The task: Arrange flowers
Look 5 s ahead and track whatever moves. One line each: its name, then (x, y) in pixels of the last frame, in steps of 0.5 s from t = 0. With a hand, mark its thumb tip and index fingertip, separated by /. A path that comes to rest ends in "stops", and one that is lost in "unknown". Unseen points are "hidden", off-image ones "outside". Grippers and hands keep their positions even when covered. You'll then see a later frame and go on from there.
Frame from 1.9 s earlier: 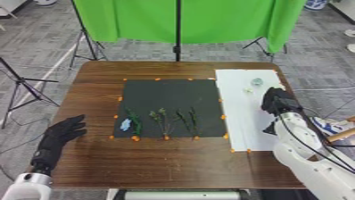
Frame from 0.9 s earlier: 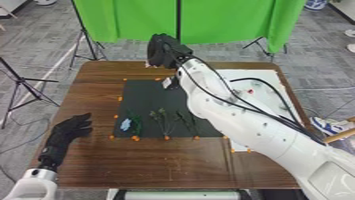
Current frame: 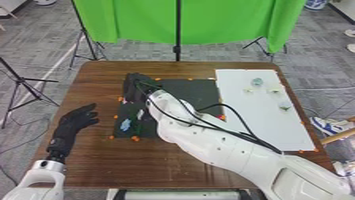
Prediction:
pink flower: (126, 101) (126, 108) (128, 109) (130, 110) stops
pale blue rose: (285, 106) (285, 106) (285, 106) (285, 106) (285, 106) (285, 106) hidden hidden hidden (229, 69) (186, 74)
left hand: (93, 123)/(99, 120) (95, 125)/(98, 118) (97, 126)/(99, 118) (98, 126)/(100, 119) (95, 128)/(98, 120) (91, 131)/(94, 123) (89, 133)/(92, 127) (89, 134)/(92, 128) stops
right hand: (129, 101)/(125, 98) (129, 108)/(125, 104) (131, 109)/(127, 106) (134, 110)/(128, 105) (136, 108)/(128, 102) (178, 87)/(165, 81) (262, 57)/(246, 52) (277, 89)/(266, 85) (288, 114)/(281, 111) (254, 90)/(249, 85) (191, 77)/(184, 72)

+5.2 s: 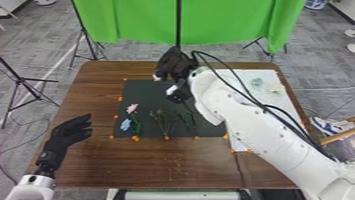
pale blue rose: (158, 77) (148, 99) (151, 107) (154, 111) (156, 112) stops
right hand: (163, 79)/(156, 74) (152, 101)/(147, 96) (155, 108)/(150, 104) (158, 111)/(153, 106) (160, 111)/(153, 105) (170, 98)/(160, 92) (191, 65)/(177, 60) (230, 74)/(217, 72) (250, 87)/(241, 85) (253, 96)/(248, 92) (251, 96)/(246, 91)

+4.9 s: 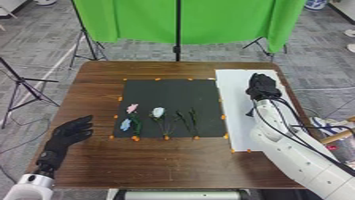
small cream daisy: (247, 91) (241, 91) (241, 91) (240, 91) (221, 89) (189, 94) (170, 101) (171, 107) (172, 112) stops
right hand: (251, 96)/(246, 92) (251, 94)/(243, 89) (247, 93)/(237, 89) (243, 95)/(237, 90) (223, 93)/(218, 88) (193, 98)/(188, 94) (175, 105)/(168, 100) (177, 109)/(168, 104) (181, 110)/(171, 103) (196, 90)/(185, 83) (223, 85)/(213, 79)

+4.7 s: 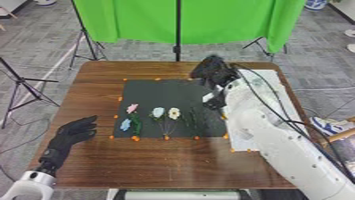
large white flower: (274, 88) (274, 88) (274, 88) (274, 90) (270, 87) (253, 70) (212, 73) (192, 88) (186, 100) (189, 106) (191, 109)
right hand: (202, 83)/(191, 76) (238, 87)/(228, 82) (274, 91)/(264, 89) (276, 98)/(270, 95) (274, 94)/(269, 90) (257, 77)/(251, 72) (217, 79)/(212, 76) (196, 93)/(192, 89) (190, 105)/(184, 101) (192, 111)/(185, 106) (194, 112)/(184, 107)

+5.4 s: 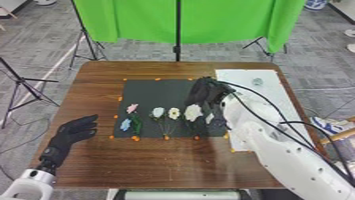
round teal flower: (257, 82) (257, 82) (257, 82) (256, 83) (248, 88) (229, 99) (210, 111) (206, 115) (203, 120) (202, 126) (202, 126)
left hand: (94, 134)/(97, 129) (93, 136)/(97, 131) (94, 135)/(97, 131) (94, 135)/(97, 131) (94, 135)/(97, 131) (94, 135)/(98, 131) (94, 136)/(98, 131) (94, 136)/(98, 131) (94, 136)/(98, 131) (94, 136)/(98, 131) (93, 122)/(98, 113)
right hand: (202, 110)/(187, 103) (254, 72)/(239, 67) (256, 82)/(244, 78) (257, 88)/(249, 85) (249, 93)/(244, 89) (231, 104)/(225, 99) (213, 114)/(207, 110) (210, 118)/(204, 113) (208, 122)/(201, 116) (215, 116)/(205, 109) (256, 69)/(251, 61)

